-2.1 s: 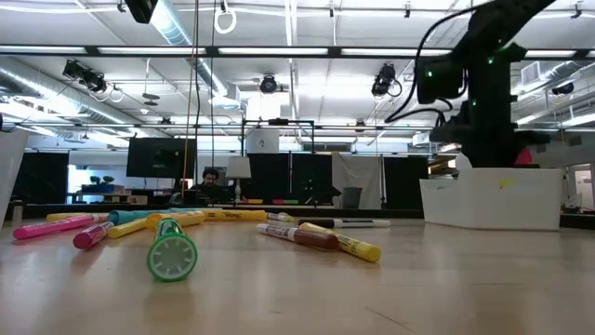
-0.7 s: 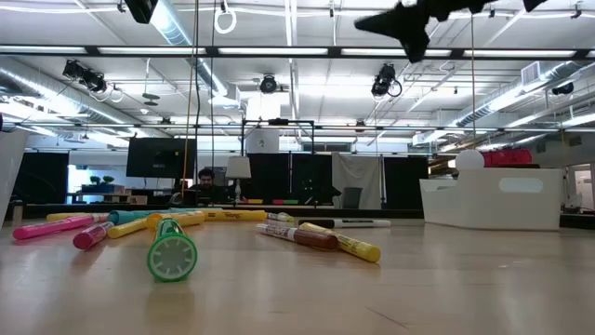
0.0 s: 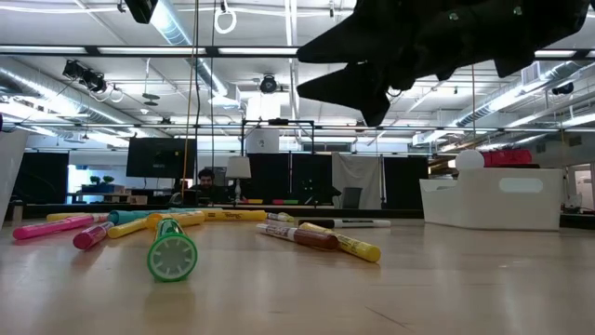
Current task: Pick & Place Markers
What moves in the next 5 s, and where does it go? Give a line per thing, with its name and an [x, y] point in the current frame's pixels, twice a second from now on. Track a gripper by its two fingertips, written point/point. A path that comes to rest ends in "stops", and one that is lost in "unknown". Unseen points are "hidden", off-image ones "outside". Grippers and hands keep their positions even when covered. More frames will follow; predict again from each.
teal highlighter: [141, 217] [141, 217] [141, 217] [141, 217] [141, 217] [141, 217] [142, 217] [180, 165] [242, 79] [270, 29] [264, 20]
robot's left gripper: outside outside [185, 103]/[185, 94] [143, 154]/[156, 148] [158, 195]/[173, 196] [160, 215]/[175, 218] [169, 221]/[177, 222] [206, 177]/[211, 177] [267, 76]/[271, 69] [294, 13]/[294, 1] [292, 4]/outside
robot's right gripper: [298, 60]/[298, 93] [294, 61]/[296, 91] [293, 61]/[296, 91] [292, 65]/[296, 94] [291, 61]/[296, 91] [291, 58]/[295, 89] [291, 58]/[295, 89] [291, 61]/[295, 91] [299, 92]/[306, 115] [272, 56]/[279, 87] [241, 8]/[252, 38]

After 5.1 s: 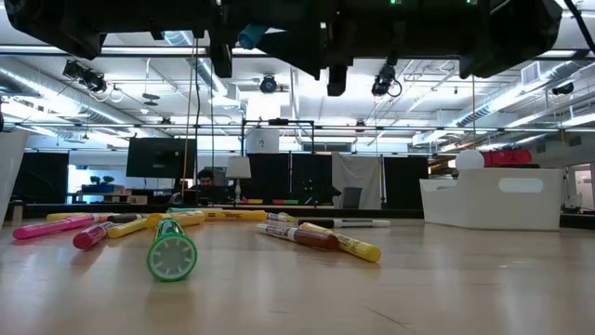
teal highlighter: [261, 20] [298, 47] [390, 111] [482, 174] hidden hidden hidden hidden hidden hidden hidden
white marker with black cap: [344, 223] [344, 223] [344, 223] [344, 223] [344, 223] [344, 223] [344, 223] [344, 223] [344, 223] [355, 223] [493, 50]
robot's left gripper: [292, 3]/outside [292, 10]/outside [287, 68]/[289, 39] [287, 69]/[289, 42] [286, 71]/[289, 44] [286, 71]/[289, 43] [286, 73]/[288, 46] [285, 78]/[287, 52] [282, 87]/[285, 63] [281, 87]/[283, 62] [275, 82]/[276, 56]
robot's right gripper: [242, 17]/[252, 41] [280, 60]/[283, 66] [453, 131]/[458, 132] [486, 192]/[493, 192] [499, 215]/[510, 216] [471, 187]/[483, 190] [386, 97]/[390, 104] [340, 167]/[341, 170] [347, 236]/[340, 230] [353, 228]/[354, 228] [487, 49]/[488, 52]

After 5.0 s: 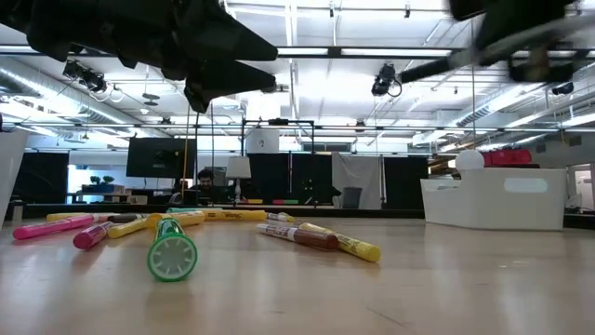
yellow marker: [342, 243] [342, 243] [342, 243] [342, 243] [342, 243] [342, 243] [342, 242] [346, 240] [364, 237] [368, 237] [383, 225]
robot's left gripper: [275, 82]/[276, 56] [274, 84]/[275, 59] [274, 84]/[275, 60] [273, 84]/[275, 60] [274, 84]/[275, 58] [267, 92]/[272, 65] [231, 126]/[239, 108] [232, 123]/[241, 105] stops
robot's right gripper: [487, 49]/[488, 52] outside outside outside outside outside/[392, 10] [318, 202]/[334, 211] [309, 235]/[325, 238] [330, 204]/[340, 204] [357, 239]/[369, 237] [394, 263]/[396, 260]

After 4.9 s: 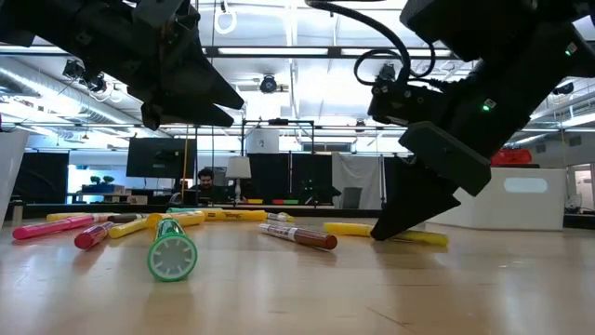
yellow marker: [387, 234] [370, 189] hidden hidden hidden hidden hidden hidden hidden hidden hidden
robot's left gripper: [232, 122]/[242, 105] [241, 106]/[244, 87] outside outside outside outside outside outside outside outside [184, 90]/[196, 85]
robot's right gripper: [391, 262]/[395, 256] [375, 187]/[375, 187] outside outside outside outside outside outside outside [287, 30]/[294, 44] [278, 141]/[296, 153]

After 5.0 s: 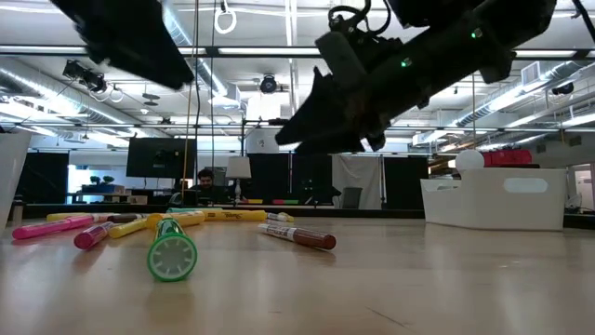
orange-yellow Sharpie highlighter: [233, 215] [234, 215] [235, 216] [253, 189] [300, 103] [330, 40] [329, 46] [352, 56] [392, 71] [451, 133] [457, 177]
robot's left gripper: [184, 90]/[196, 85] [220, 168]/[236, 172] [226, 218]/[239, 223] [232, 208]/[235, 210] [327, 85]/[330, 79] [336, 55]/[339, 48] [336, 55]/[339, 46] [334, 58]/[340, 45] [292, 78]/[299, 56] [291, 105]/[301, 88] [293, 105]/[304, 88]
robot's right gripper: [278, 141]/[296, 153] [340, 113]/[348, 122] [350, 103]/[356, 112] [350, 111]/[356, 123] [347, 79]/[350, 106] [350, 4]/[343, 39] [351, 7]/[347, 28] [345, 17]/[344, 25] [387, 51]/[389, 55] [467, 129]/[471, 130] [463, 183]/[468, 184]

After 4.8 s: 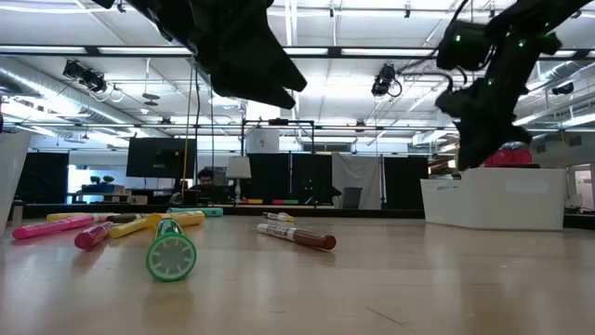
brown Expo marker: [297, 236] [297, 236] [297, 236] [297, 236] [297, 236] [297, 236] [297, 236] [298, 233] [353, 158] hidden hidden
robot's left gripper: [293, 105]/[303, 88] [293, 105]/[304, 88] [294, 104]/[304, 87] [261, 79]/[269, 64] [189, 131]/[202, 128] [192, 144]/[208, 144] [195, 142]/[212, 142] [197, 141]/[214, 140] [198, 142]/[214, 140] [206, 138]/[225, 132] [217, 132]/[237, 121]
robot's right gripper: [462, 171]/[466, 172] [458, 191]/[466, 193] [430, 132]/[438, 137] [369, 8]/[368, 23] [331, 82]/[329, 92] [284, 136]/[285, 148] [282, 220]/[291, 218] [294, 260]/[298, 256] [345, 158]/[345, 159] outside outside

